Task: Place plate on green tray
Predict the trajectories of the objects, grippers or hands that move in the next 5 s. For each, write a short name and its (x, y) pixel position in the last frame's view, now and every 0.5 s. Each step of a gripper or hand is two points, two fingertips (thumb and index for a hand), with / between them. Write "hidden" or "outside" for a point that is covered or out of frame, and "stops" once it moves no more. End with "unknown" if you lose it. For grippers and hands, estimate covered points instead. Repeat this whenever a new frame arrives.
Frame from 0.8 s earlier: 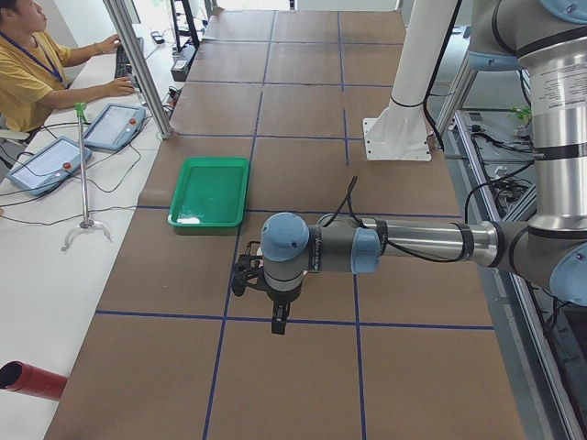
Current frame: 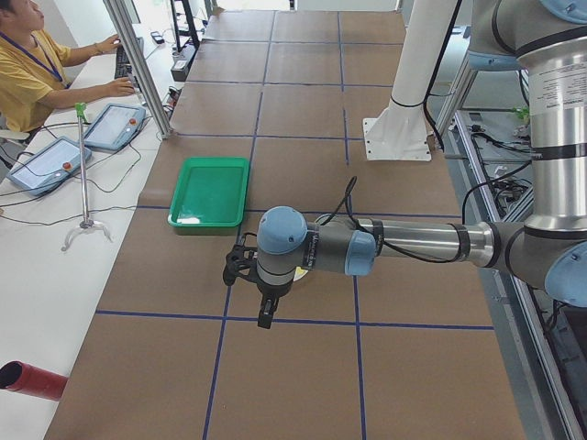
white plate with yellow utensil: (283, 258) (283, 258) (283, 258) (283, 258) (283, 257) (282, 256) (282, 255) (283, 234) (259, 217) (233, 200) (211, 186)
robot gripper: (263, 328)/(266, 318) (257, 324)/(260, 314) (258, 308)/(260, 299) (265, 299)/(266, 290) (269, 296)/(270, 287) (271, 294)/(272, 285) (273, 291)/(274, 283) (272, 275)/(273, 267) (249, 252)/(250, 245) (223, 230)/(224, 223) (203, 211)/(204, 205)

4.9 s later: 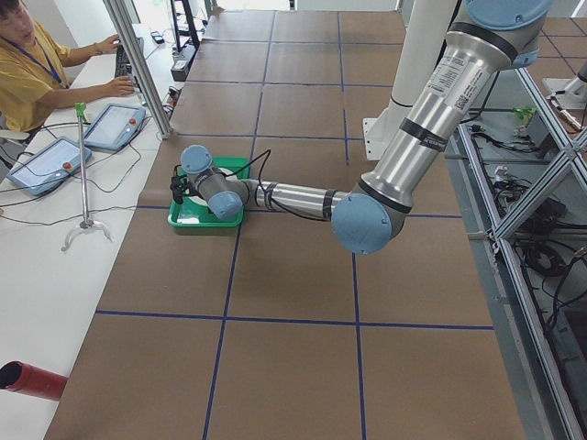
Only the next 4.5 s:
robot gripper: (203, 211)/(204, 204) (203, 212)/(204, 205) (204, 213)/(204, 207) (214, 219)/(214, 211) (225, 239)/(225, 230) (237, 276)/(238, 267) (250, 313)/(251, 304) (256, 335)/(257, 325) (253, 339)/(254, 328) (250, 343)/(252, 332)
hand on the left: (116, 49)/(122, 42) (116, 49)/(122, 42) (116, 50)/(121, 43) (106, 54)/(113, 48) (95, 61)/(99, 59) (81, 72)/(79, 74) (68, 83)/(59, 90) (61, 89)/(49, 99) stops

